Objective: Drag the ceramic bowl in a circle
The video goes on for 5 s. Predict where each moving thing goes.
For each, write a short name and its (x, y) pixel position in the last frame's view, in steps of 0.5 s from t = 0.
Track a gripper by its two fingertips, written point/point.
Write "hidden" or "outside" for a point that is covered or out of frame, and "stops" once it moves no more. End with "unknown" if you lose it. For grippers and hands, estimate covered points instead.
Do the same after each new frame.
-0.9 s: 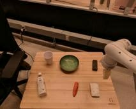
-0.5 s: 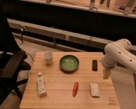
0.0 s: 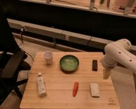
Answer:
robot gripper: (105, 79)/(102, 66) (105, 78)/(101, 66) (104, 78)/(100, 66) (103, 77)/(100, 65) (103, 77)/(99, 65) (102, 76)/(98, 64) (102, 76)/(97, 64) (101, 75)/(97, 64) (100, 75)/(96, 63) (99, 75)/(94, 63) (97, 75)/(92, 63)

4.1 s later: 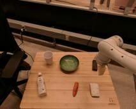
robot gripper: (100, 75)/(96, 63) (98, 75)/(94, 63) (97, 75)/(91, 63) (95, 74)/(89, 63) (93, 74)/(87, 63) (91, 74)/(84, 63) (89, 74)/(82, 63) (87, 74)/(80, 63) (85, 74)/(77, 64) (83, 74)/(75, 64) (81, 74)/(73, 64)

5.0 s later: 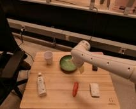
robot gripper: (81, 74)/(73, 64) (81, 74)/(73, 64) (81, 74)/(72, 64) (80, 75)/(72, 65) (80, 75)/(71, 65) (79, 76)/(71, 66) (79, 76)/(71, 66) (78, 77)/(70, 66) (78, 77)/(70, 67) (78, 77)/(70, 67) (77, 78)/(69, 68)

